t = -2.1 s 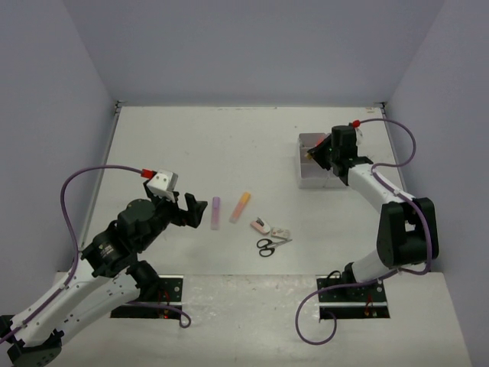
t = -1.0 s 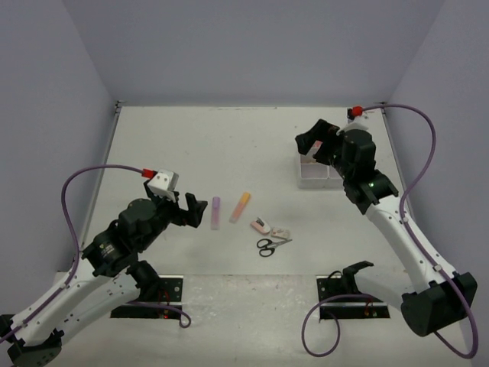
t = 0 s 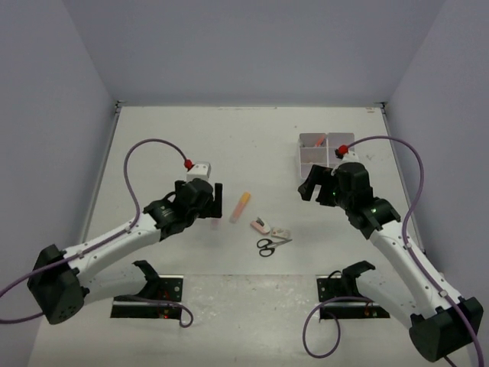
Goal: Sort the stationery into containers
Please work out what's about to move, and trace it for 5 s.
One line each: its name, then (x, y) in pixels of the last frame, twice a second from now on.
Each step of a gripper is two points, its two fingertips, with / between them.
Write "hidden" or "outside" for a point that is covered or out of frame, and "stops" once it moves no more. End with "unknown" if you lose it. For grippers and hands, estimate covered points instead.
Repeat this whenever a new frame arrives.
purple highlighter: (215, 213) hidden hidden (229, 214) (237, 219) (241, 215) (287, 190) (341, 160) (357, 144) (351, 142) (348, 143)
robot's left gripper: (193, 202)/(218, 204) (207, 212)/(221, 214) (217, 209)/(222, 210) (231, 210)/(236, 212) (239, 215)/(242, 219) (237, 214)/(241, 218) (222, 202)/(244, 217) (213, 207)/(235, 219) (196, 201)/(218, 216) (196, 203)/(217, 221) (198, 204)/(219, 222)
robot's right gripper: (300, 189)/(323, 192) (294, 193)/(317, 195) (288, 196)/(310, 196) (259, 207)/(272, 203) (237, 209)/(245, 208) (238, 207)/(241, 207) (275, 183)/(279, 184) (356, 155)/(360, 158) (367, 127)/(371, 130) (358, 129)/(362, 131) (347, 124)/(363, 134)

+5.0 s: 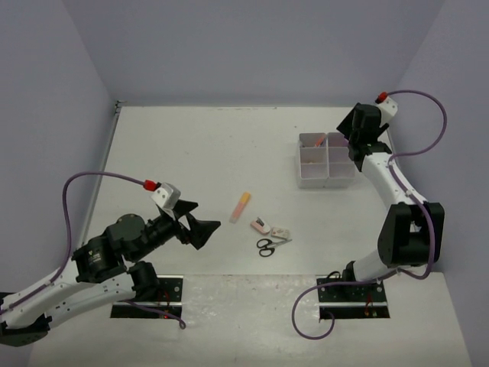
orange highlighter: (240, 207) (241, 207) (242, 206) (237, 207) (240, 221) hidden hidden (244, 222) (242, 209) (249, 209) (300, 176)
robot's left gripper: (199, 204)/(220, 221) (215, 209)/(240, 218) (223, 210)/(242, 219) (236, 211)/(238, 212) (231, 207)/(231, 207) (230, 220)/(245, 229) (239, 231)/(249, 237) (239, 226)/(240, 227) (242, 214)/(243, 215) (251, 213)/(251, 214) (224, 196)/(244, 204)
robot's right gripper: (347, 123)/(363, 134) (322, 121)/(344, 130) (295, 160)/(314, 160) (289, 167)/(308, 162) (258, 181)/(271, 176) (267, 171)/(286, 173) (272, 173)/(291, 173) (269, 181)/(287, 180) (250, 196)/(259, 193) (245, 202)/(245, 201) (290, 161)/(293, 162)

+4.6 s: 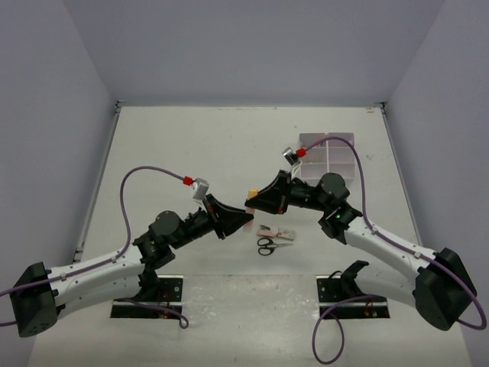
orange highlighter: (250, 209) (308, 171) (353, 140) (348, 137) (341, 141) hidden (345, 144) stops
robot's left gripper: (251, 213)/(252, 214) (217, 194)/(238, 202) (187, 198)/(212, 208) (182, 201)/(207, 212) stops
robot's right gripper: (246, 202)/(246, 201) (310, 151)/(312, 152) (368, 129)/(371, 133) (360, 126)/(362, 130) (346, 124)/(358, 136) (334, 115)/(353, 126) (265, 191)/(283, 184) (275, 220)/(295, 212) (285, 236)/(303, 224) (286, 241)/(300, 227) (284, 235)/(289, 231)

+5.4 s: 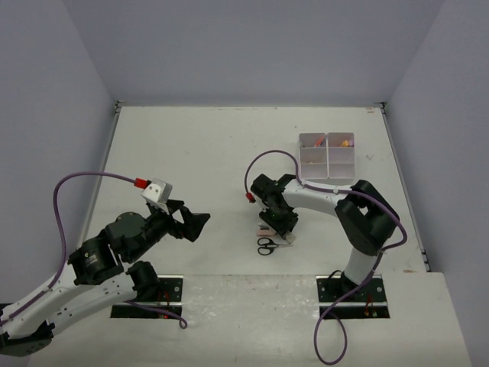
small white staple box: (288, 236) (300, 207) hidden (339, 152) (339, 148) (339, 151) hidden hidden hidden hidden hidden
robot's right gripper: (284, 237)/(289, 232) (302, 195)/(309, 192) (348, 147)/(353, 152) (342, 148)/(343, 155) (342, 144)/(343, 151) (342, 148)/(343, 154) (339, 148)/(341, 157) (331, 137)/(340, 151) (257, 195)/(276, 184) (259, 229)/(270, 212) (262, 234)/(272, 217)

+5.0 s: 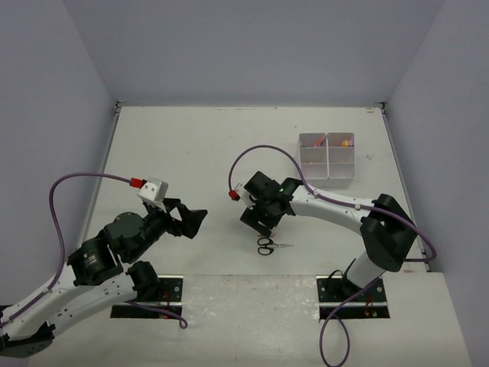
pink mini stapler: (267, 231) (267, 230) (267, 230) (267, 220) hidden (319, 152) (313, 159) (313, 165) stops
robot's right gripper: (262, 234)/(272, 216) (261, 238)/(269, 221) (262, 231)/(265, 223) (265, 206)/(270, 199) (305, 157)/(315, 158) (317, 150)/(326, 153) (311, 158)/(319, 161) (312, 163)/(319, 166) stops

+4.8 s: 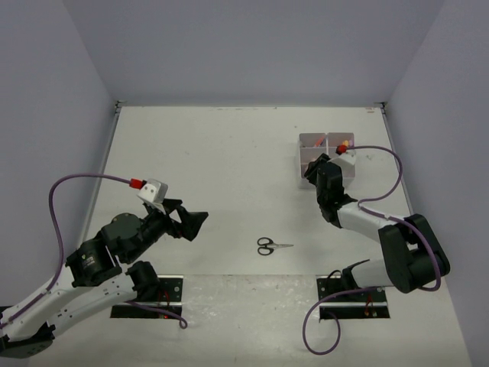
pink mini stapler: (312, 164) (312, 164) (311, 166) (311, 173) hidden (310, 175) stops
black-handled scissors: (273, 246) (273, 246) (273, 246) (273, 246) (273, 246) (273, 246) (273, 246) (272, 247) (273, 246) (275, 240) (269, 235)
robot's left gripper: (182, 200)/(207, 212) (182, 200)/(207, 212) (182, 200)/(207, 212) (182, 200)/(207, 212) (182, 200)/(207, 212) (210, 212)/(234, 222) (244, 223)/(261, 235) (253, 232)/(261, 240) (258, 235)/(266, 243) (264, 240)/(264, 240) (256, 236)/(256, 236)
robot's right gripper: (311, 163)/(319, 167) (311, 163)/(319, 167) (310, 163)/(319, 168) (309, 159)/(323, 166) (303, 165)/(321, 167) (305, 198)/(328, 196) (307, 204)/(330, 203) (308, 207)/(329, 204) (306, 208)/(327, 204) (311, 208)/(332, 203) (314, 211)/(334, 204)

